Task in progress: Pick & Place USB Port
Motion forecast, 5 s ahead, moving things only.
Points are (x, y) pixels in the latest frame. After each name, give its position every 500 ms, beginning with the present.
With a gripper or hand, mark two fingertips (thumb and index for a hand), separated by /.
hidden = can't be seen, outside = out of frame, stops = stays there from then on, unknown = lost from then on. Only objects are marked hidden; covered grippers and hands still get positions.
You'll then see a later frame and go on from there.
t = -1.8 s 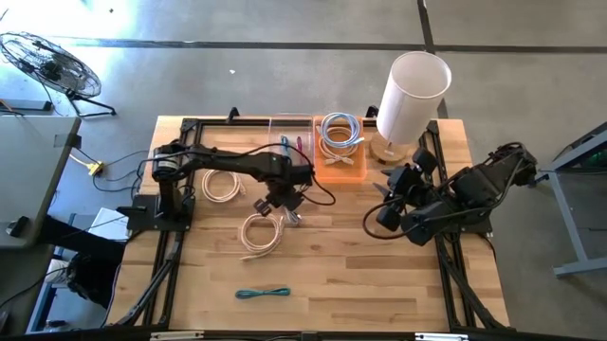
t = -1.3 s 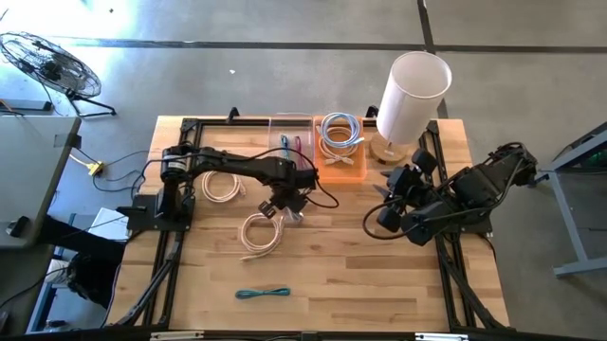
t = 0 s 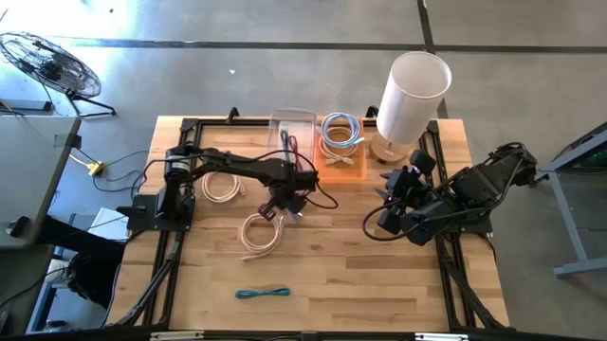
grey bundled cable: (291, 209) (293, 202) (298, 206) (293, 163) (289, 138) (280, 148) (287, 151) (291, 155) stops
human hand: outside outside outside outside outside (234, 338)/(225, 330) (250, 335)/(243, 322) outside outside outside outside
robot's left gripper: (285, 205)/(285, 205) (285, 196)/(285, 196) (290, 191)/(290, 191) (288, 154)/(287, 154) (286, 129)/(286, 129) (278, 139)/(278, 139) (286, 133)/(284, 135) (277, 145)/(273, 149) (256, 180)/(252, 188) (244, 216)/(241, 230) (241, 274)/(238, 287)
robot's right gripper: (375, 187)/(381, 176) (374, 187)/(380, 176) (374, 188)/(380, 177) (374, 187)/(380, 176) (374, 186)/(381, 175) (374, 183)/(381, 173) (373, 183)/(380, 173) (372, 184)/(379, 173) (371, 176)/(377, 165) (367, 185)/(372, 174) (367, 197)/(372, 186)

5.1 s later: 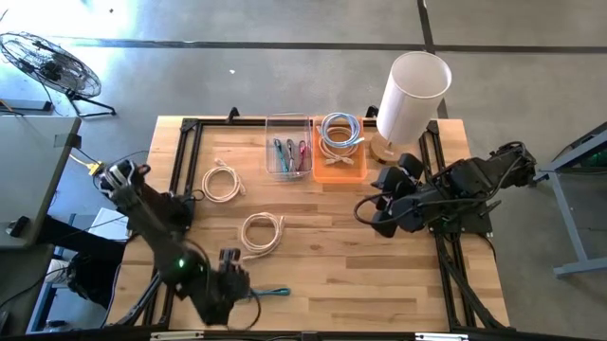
long teal bundled cable: (263, 293) (263, 293) (263, 293) (263, 293) (275, 272) (293, 213) (294, 181) (290, 157) (288, 139) (288, 134) (288, 134)
human hand: outside outside outside outside outside outside outside outside (251, 336)/(242, 328) (257, 329)/(249, 316) outside
robot's left gripper: (245, 282)/(242, 296) (251, 285)/(250, 297) (253, 289)/(252, 302) (256, 282)/(254, 294) (265, 268)/(265, 269) (282, 208)/(282, 208) (280, 159)/(280, 160) (270, 127)/(270, 127) (282, 129)/(280, 130) (286, 121)/(278, 127) (258, 127)/(256, 140)
robot's right gripper: (366, 197)/(372, 187) (363, 205)/(368, 194) (365, 211)/(369, 200) (365, 208)/(369, 196) (366, 204)/(369, 192) (382, 200)/(384, 188) (405, 205)/(406, 192) (404, 199)/(406, 187) (402, 194)/(406, 183) (400, 195)/(404, 184) (399, 191)/(403, 178)

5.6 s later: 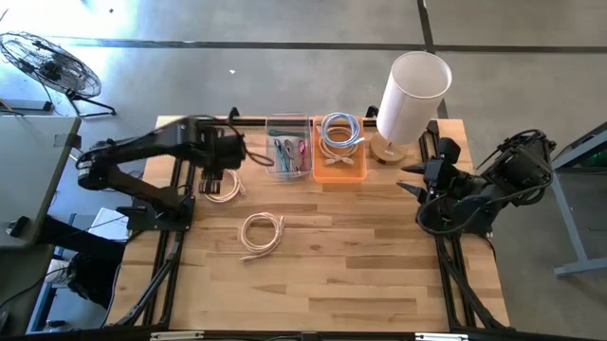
white coiled cable: (222, 184) (222, 184) (222, 184) (220, 184) (217, 184) (223, 181) (266, 170) (296, 168) (307, 180) (318, 192) (325, 182)
robot's left gripper: (221, 158)/(220, 169) (212, 188)/(211, 198) (223, 186)/(223, 196) (223, 194)/(222, 204) (219, 195)/(219, 204) (230, 199)/(230, 201) (272, 175)/(272, 176) (292, 201)/(291, 203) (302, 216)/(301, 218) (305, 211)/(300, 220) (273, 156)/(272, 168)
robot's right gripper: (397, 183)/(401, 171) (396, 180)/(400, 168) (395, 179)/(399, 166) (395, 179)/(399, 166) (395, 179)/(399, 166) (392, 179)/(396, 166) (387, 183)/(389, 169) (363, 183)/(365, 163) (331, 193)/(331, 170) (328, 175)/(328, 172) (346, 134)/(348, 131)

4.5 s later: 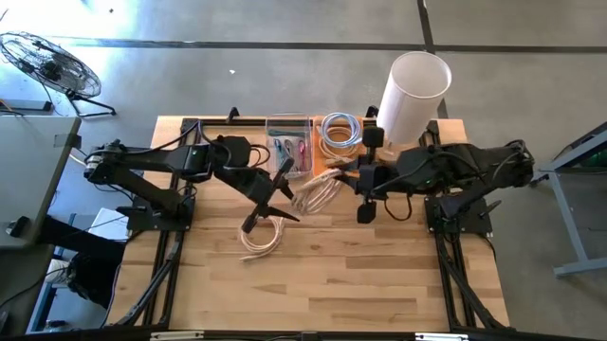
white coiled cable: (318, 192) (325, 182) (332, 171) (340, 161) stops
white coiled cable: (262, 234) (262, 234) (262, 234) (262, 234) (262, 234) (262, 234) (262, 234) (262, 234) (260, 234) (256, 235) (267, 212)
robot's left gripper: (305, 211)/(300, 220) (273, 156)/(272, 168) (246, 141)/(248, 154) (244, 136)/(246, 148) (246, 149)/(247, 161) (247, 160)/(246, 173) (229, 212)/(229, 221) (247, 218)/(250, 227) (245, 223)/(249, 231) (247, 230)/(247, 231) (270, 190)/(270, 191)
robot's right gripper: (328, 175)/(328, 172) (346, 134)/(348, 131) (335, 151)/(336, 149) (347, 137)/(348, 135) (342, 145)/(345, 135) (342, 137)/(345, 122) (326, 157)/(329, 139) (322, 172)/(325, 152) (321, 190)/(322, 170) (323, 199)/(323, 178) (334, 193)/(335, 170)

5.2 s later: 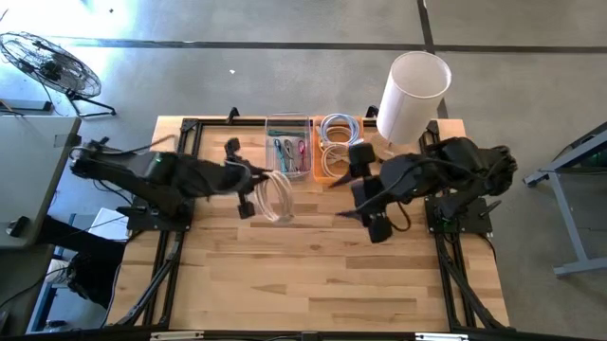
white coiled cable: (274, 197) (272, 224) (275, 222) (275, 223) (275, 222) (282, 212) (293, 190) (310, 167) (333, 157) (331, 151) (333, 149)
robot's left gripper: (274, 174)/(274, 175) (284, 197)/(284, 198) (291, 196)/(290, 197) (290, 198)/(290, 199) (292, 198)/(291, 199) (293, 186)/(292, 195) (256, 143)/(259, 155) (237, 136)/(240, 147) (246, 151)/(248, 162) (246, 157)/(247, 168) (246, 158)/(246, 168)
robot's right gripper: (336, 210)/(331, 186) (326, 226)/(316, 204) (296, 217)/(286, 207) (282, 214)/(274, 205) (275, 223)/(267, 216) (271, 203)/(270, 202) (284, 185)/(283, 184) (308, 151)/(308, 150) (324, 142)/(324, 141) (331, 132)/(331, 131) (332, 129)/(332, 128)

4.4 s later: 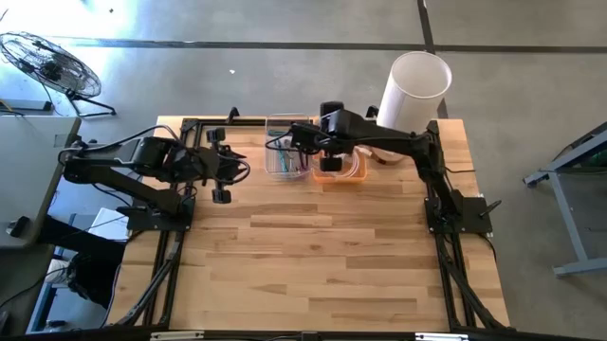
robot's left gripper: (246, 157)/(247, 167) (245, 157)/(246, 168) (246, 161)/(247, 172) (246, 164)/(247, 174) (246, 167)/(246, 178) (245, 162)/(245, 172) (220, 145)/(220, 145) (185, 148)/(185, 148) (203, 173)/(203, 173) (221, 188)/(221, 188) (234, 207)/(234, 207)
robot's right gripper: (331, 137)/(331, 136) (332, 130)/(332, 129) (333, 132)/(333, 131) (332, 136)/(333, 133) (330, 142)/(332, 135) (328, 146)/(330, 136) (370, 121)/(370, 121) (485, 118)/(485, 118) (466, 161)/(466, 161) (408, 189)/(408, 189) (389, 198)/(389, 198)

